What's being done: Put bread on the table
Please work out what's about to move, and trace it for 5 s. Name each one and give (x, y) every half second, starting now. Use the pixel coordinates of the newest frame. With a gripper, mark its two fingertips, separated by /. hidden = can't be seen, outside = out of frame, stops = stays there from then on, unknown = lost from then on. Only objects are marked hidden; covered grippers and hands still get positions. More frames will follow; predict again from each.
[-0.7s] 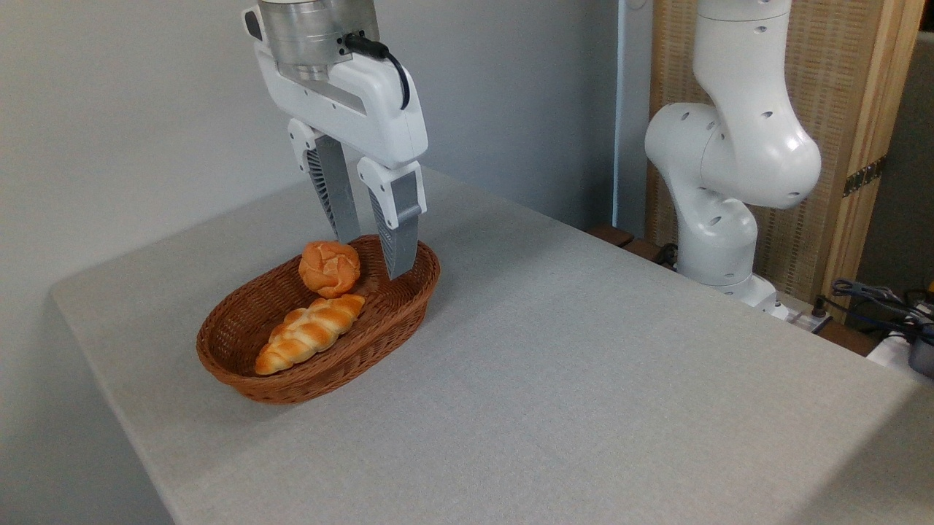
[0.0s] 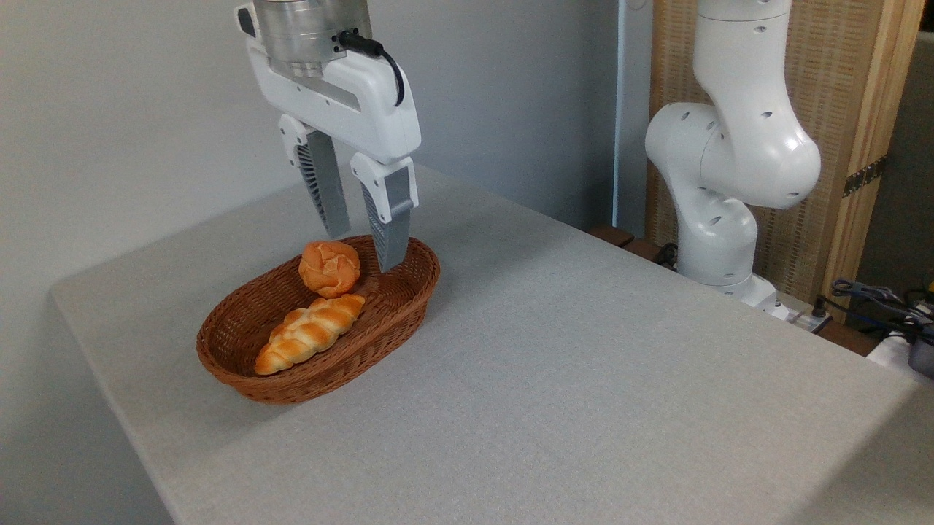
long braided bread: (308, 332) (308, 332) (308, 332) (308, 332) (308, 332) (301, 315) (316, 305) (375, 338) (401, 376) (408, 397) (419, 424)
robot gripper: (339, 235)/(391, 268) (315, 263)/(363, 294) (292, 292)/(335, 320) (292, 310)/(330, 337) (294, 312)/(327, 339) (293, 295)/(317, 314) (311, 284)/(327, 297) (367, 316)/(384, 329) (389, 351)/(414, 370) (374, 342)/(412, 369) (342, 292)/(387, 321)

